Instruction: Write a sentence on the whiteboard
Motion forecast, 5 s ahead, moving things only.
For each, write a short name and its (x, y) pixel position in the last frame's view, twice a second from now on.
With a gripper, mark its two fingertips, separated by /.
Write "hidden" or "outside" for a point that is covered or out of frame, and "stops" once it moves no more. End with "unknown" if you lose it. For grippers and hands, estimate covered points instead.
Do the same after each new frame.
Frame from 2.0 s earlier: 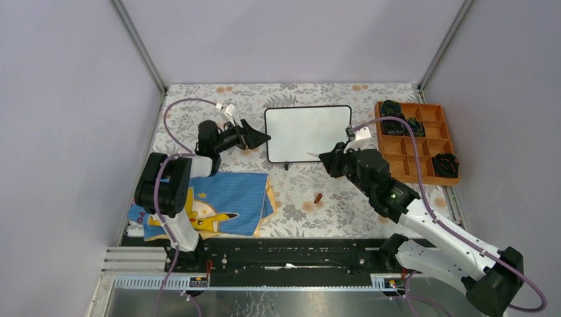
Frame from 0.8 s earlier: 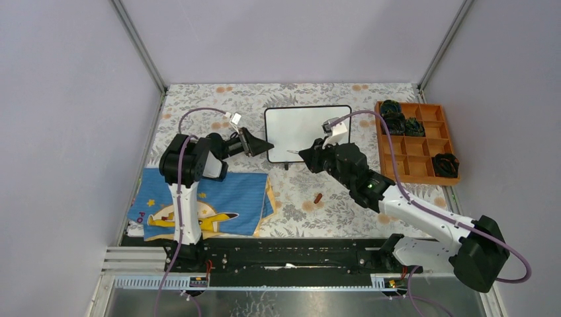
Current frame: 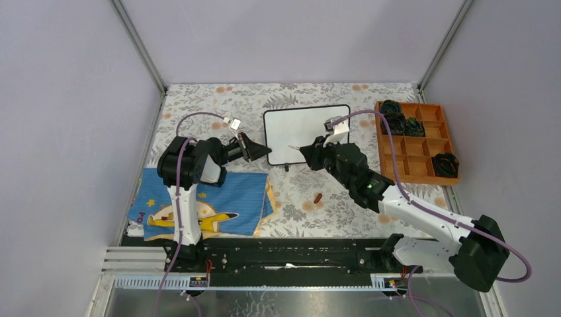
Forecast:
white marker pen: (301, 149) (303, 150) (302, 151) (295, 144) (291, 139) (288, 133) (287, 132) (287, 134) (288, 135) (290, 135) (293, 134)
robot's right gripper: (302, 148)/(303, 147) (305, 150)/(306, 150) (304, 149)/(305, 149) (295, 143)/(297, 142) (291, 136)/(293, 136) (287, 130)/(288, 129) (285, 129)/(287, 128) (286, 130)/(288, 130) (288, 131)/(290, 130) (291, 136)/(292, 136) (293, 132)/(294, 132)

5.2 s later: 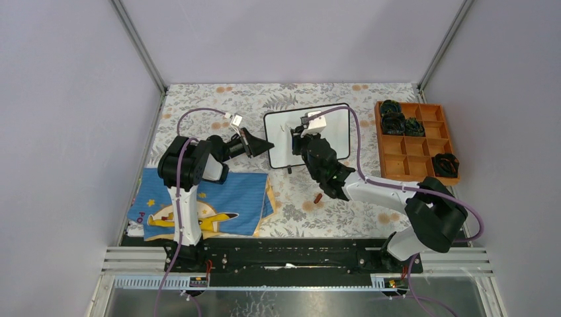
white marker pen: (294, 133) (295, 132) (293, 134) (291, 140) (290, 144) (293, 140) (296, 136) stops
robot's right gripper: (293, 129)/(295, 129) (294, 129)/(295, 129) (292, 132)/(294, 131) (289, 137)/(291, 137) (290, 143)/(291, 142) (299, 134)/(301, 134) (296, 133)/(298, 133) (296, 134)/(297, 134) (297, 137)/(298, 137) (299, 136)/(301, 136) (300, 133)/(301, 132)

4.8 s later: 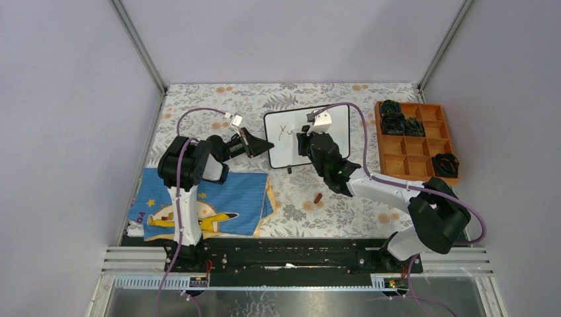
white marker pen: (299, 136) (298, 135) (301, 132) (304, 131) (304, 132) (303, 133) (305, 134) (308, 135) (310, 134) (310, 130) (317, 128)
robot's right gripper: (299, 133)/(301, 133) (298, 132)/(299, 132) (295, 133)/(297, 133) (305, 128)/(306, 127) (304, 130)/(305, 130) (303, 131)/(305, 131) (304, 136)/(306, 135) (308, 135)/(310, 135) (310, 131)/(312, 131) (310, 128)/(311, 128) (317, 126)/(318, 126)

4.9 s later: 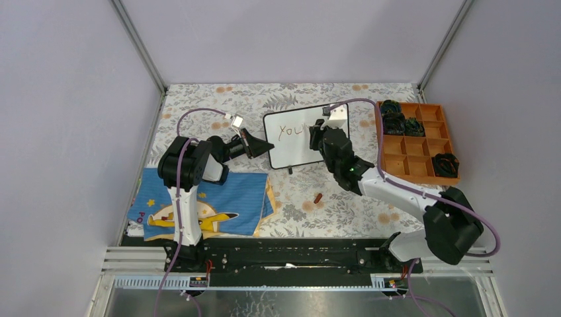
white marker pen: (312, 130) (328, 126) (326, 127) (323, 125) (319, 125) (317, 129) (320, 135) (324, 133) stops
robot's right gripper: (312, 127)/(314, 127) (329, 126)/(330, 126) (326, 126)/(328, 126) (322, 123)/(324, 123) (318, 122)/(320, 122) (316, 127)/(317, 127) (319, 134)/(321, 134) (326, 131)/(327, 131) (325, 130)/(327, 130) stops

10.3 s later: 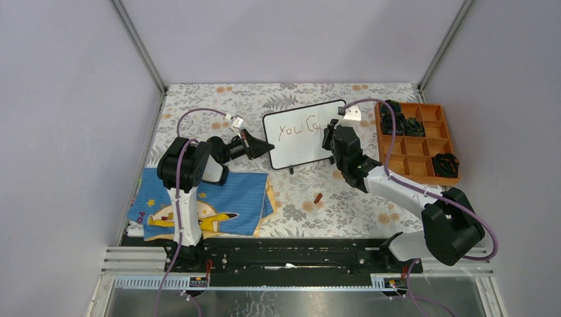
white marker pen: (327, 130) (327, 132) (326, 128) (327, 127) (329, 126) (330, 127) (331, 128) (328, 136) (309, 157) (300, 160) (295, 159)
robot's right gripper: (327, 130)/(328, 130) (327, 132)/(329, 132) (326, 127)/(327, 127) (328, 123)/(329, 123) (329, 122)/(330, 123) (330, 126)/(331, 126) (331, 130)/(332, 130) (334, 124)/(336, 124) (310, 156)/(312, 155) (299, 159)/(301, 159) (294, 157)/(295, 156)

